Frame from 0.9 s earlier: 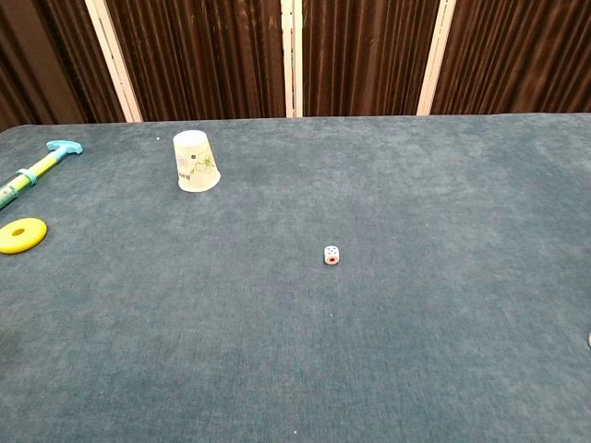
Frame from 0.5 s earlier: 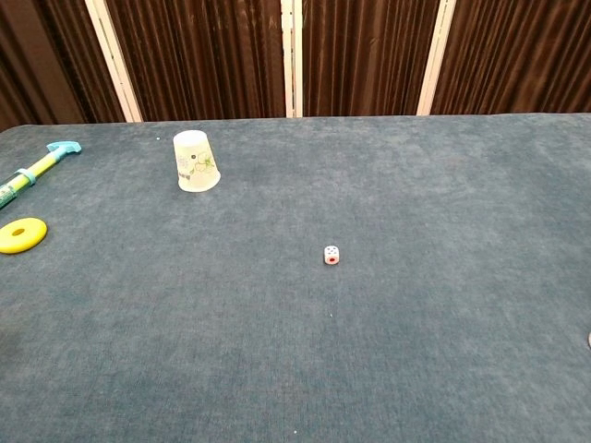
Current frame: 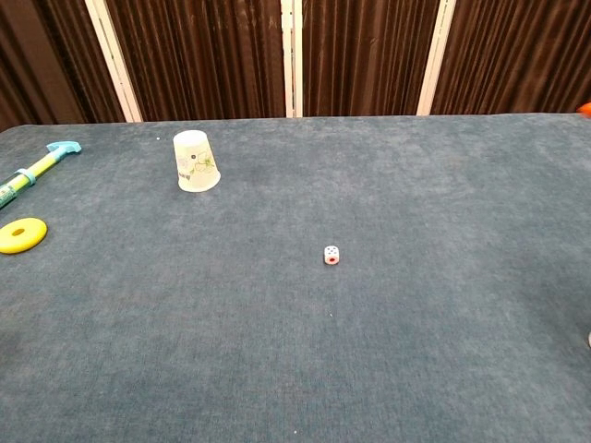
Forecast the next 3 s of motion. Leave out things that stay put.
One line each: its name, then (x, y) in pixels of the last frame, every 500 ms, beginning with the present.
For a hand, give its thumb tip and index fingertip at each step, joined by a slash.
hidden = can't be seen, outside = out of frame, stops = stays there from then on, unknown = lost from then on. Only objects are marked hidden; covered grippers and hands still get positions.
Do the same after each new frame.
small white die: (331, 255) (331, 255) (331, 255) (331, 255) (329, 256) (340, 238) (363, 209)
robot hand with orange fingertips: (589, 171)/(578, 111) (436, 224)/(422, 180) (361, 259)/(348, 225) (345, 271)/(337, 242) (334, 270)/(329, 249) (342, 244)/(339, 231) (366, 214)/(362, 200)

